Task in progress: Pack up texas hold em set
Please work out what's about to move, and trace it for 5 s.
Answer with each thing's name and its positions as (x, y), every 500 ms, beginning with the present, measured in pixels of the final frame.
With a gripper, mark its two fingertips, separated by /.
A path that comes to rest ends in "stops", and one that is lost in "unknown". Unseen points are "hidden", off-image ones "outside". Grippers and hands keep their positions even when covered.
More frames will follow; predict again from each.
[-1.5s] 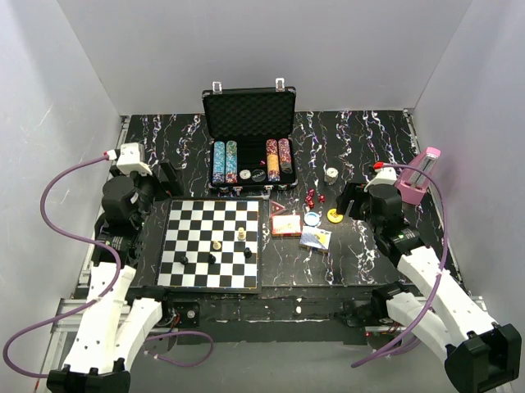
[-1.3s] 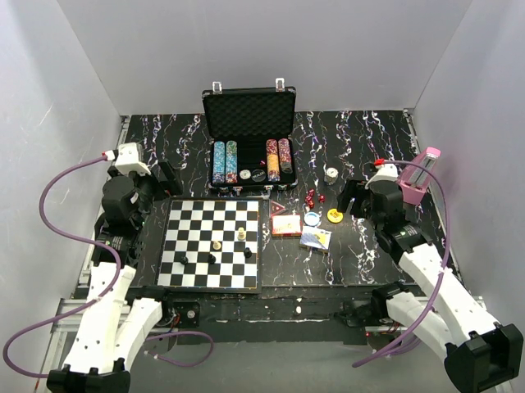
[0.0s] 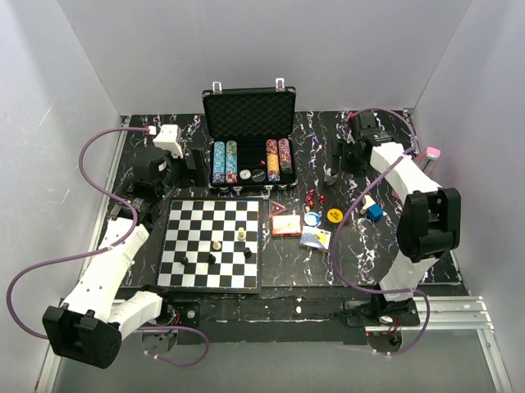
robot's right gripper: (333, 174)/(354, 175) (326, 177)/(345, 178) (324, 173)/(340, 173) (324, 174)/(339, 174) (324, 179)/(337, 179) (324, 180)/(337, 181) (324, 181)/(337, 181) (324, 181)/(337, 181) (325, 181)/(338, 181) (326, 181)/(336, 181) (328, 174)/(338, 173)

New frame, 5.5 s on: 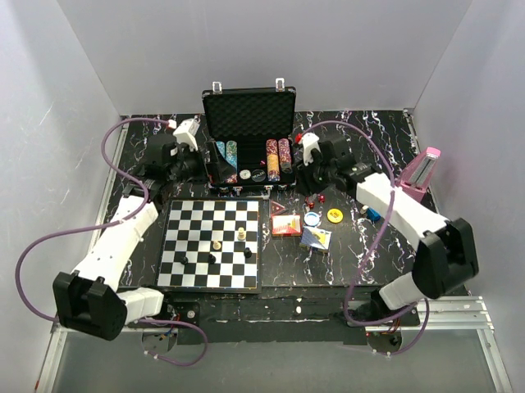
white poker chip: hidden (308, 245) (304, 254) stops
white poker chip: hidden (355, 267) (319, 263) stops
robot's left gripper: (212, 171)/(236, 169) (238, 178)/(256, 176) (234, 183)/(256, 180) (227, 182)/(251, 181) (223, 179)/(247, 181) (223, 179)/(247, 181) (242, 186)/(262, 180) (255, 187)/(270, 178) (272, 197)/(281, 186) (278, 202)/(285, 195) (285, 201)/(287, 198)
robot's right gripper: (297, 188)/(306, 182) (284, 194)/(292, 186) (289, 200)/(299, 196) (316, 187)/(327, 187) (327, 176)/(337, 177) (329, 174)/(339, 174) (293, 186)/(302, 181) (282, 202)/(289, 195) (281, 205)/(287, 198) stops

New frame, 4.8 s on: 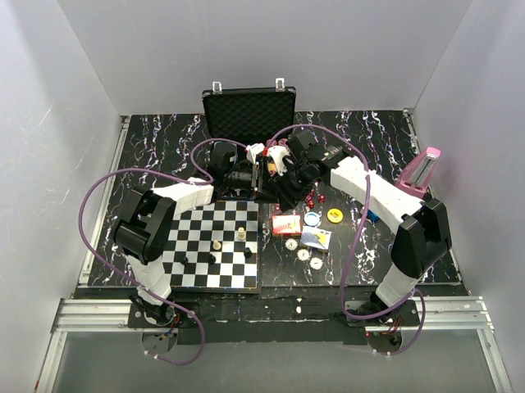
white poker chip: hidden hidden (278, 189) (276, 182) (275, 177) (274, 175) (273, 175) (281, 167) (290, 157) hidden hidden
robot's left gripper: (282, 201)/(286, 197) (285, 200)/(287, 198) (278, 192)/(280, 190) (272, 180)/(273, 180) (273, 175)/(273, 175) (272, 176)/(272, 175) (271, 179)/(272, 178) (255, 172)/(264, 172) (227, 161)/(246, 165) stops
robot's right gripper: (282, 208)/(288, 201) (282, 208)/(289, 200) (283, 202)/(298, 189) (287, 188)/(296, 188) (274, 177)/(278, 176) (272, 178)/(274, 178) (272, 179)/(273, 179) (280, 180)/(282, 180) (291, 164)/(295, 163) (289, 175)/(291, 172) (287, 176)/(289, 173)

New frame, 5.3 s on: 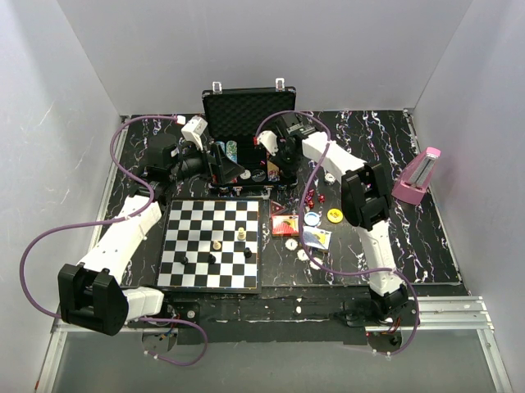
robot's left gripper: (225, 163)/(244, 169) (225, 164)/(245, 169) (226, 165)/(245, 170) (227, 165)/(246, 171) (228, 166)/(246, 171) (228, 166)/(246, 171) (228, 167)/(247, 172) (229, 167)/(247, 172) (227, 167)/(246, 172) (218, 171)/(240, 173) (218, 175)/(242, 179)
robot's right gripper: (288, 174)/(290, 171) (290, 170)/(291, 166) (292, 164)/(293, 161) (298, 165)/(302, 157) (296, 164)/(304, 150) (295, 164)/(304, 151) (294, 164)/(304, 151) (293, 157)/(305, 144) (308, 148)/(325, 140) (325, 188)/(342, 189) (325, 181)/(343, 183)

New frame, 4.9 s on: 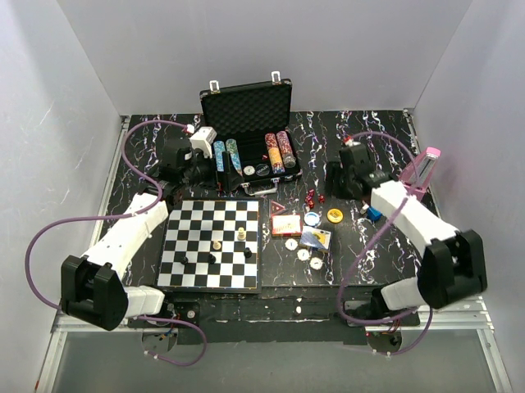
robot's left gripper: (219, 175)/(243, 179) (218, 174)/(242, 178) (218, 173)/(242, 177) (219, 174)/(243, 177) (219, 174)/(243, 177) (219, 174)/(243, 178) (221, 174)/(245, 176) (229, 173)/(251, 171) (239, 178)/(258, 172) (254, 183)/(268, 179) (270, 193)/(276, 191)
robot's right gripper: (326, 193)/(344, 195) (325, 170)/(341, 171) (325, 175)/(341, 176) (324, 181)/(339, 181) (325, 180)/(337, 180) (325, 181)/(336, 180) (326, 180)/(336, 179) (315, 176)/(325, 173) (277, 191)/(285, 183) (268, 197)/(276, 188) (269, 198)/(276, 189)

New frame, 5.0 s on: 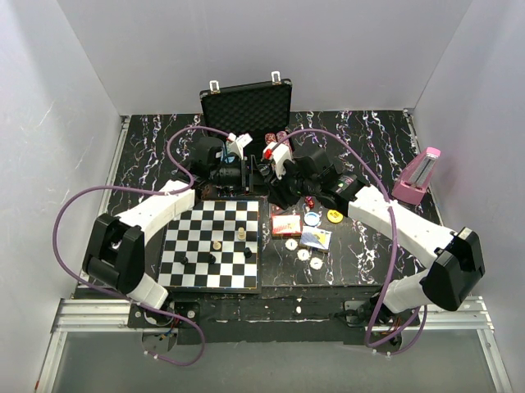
white poker chip: hidden hidden (263, 188) (265, 190) (265, 190) (274, 187) (287, 182) hidden hidden hidden hidden
robot's left gripper: (271, 193)/(276, 192) (274, 192)/(275, 192) (262, 186)/(263, 187) (266, 188)/(266, 189) (266, 189)/(266, 190) (261, 185)/(269, 195) (235, 164)/(250, 175) (229, 166)/(247, 176) stops
robot's right gripper: (269, 198)/(276, 189) (267, 201)/(279, 186) (277, 185)/(285, 175) (269, 190)/(271, 184) (267, 189)/(267, 189) (268, 193)/(268, 193) (294, 174)/(294, 174) (296, 163)/(296, 163) (293, 152)/(293, 152) (290, 150)/(290, 150) (290, 157)/(290, 157)

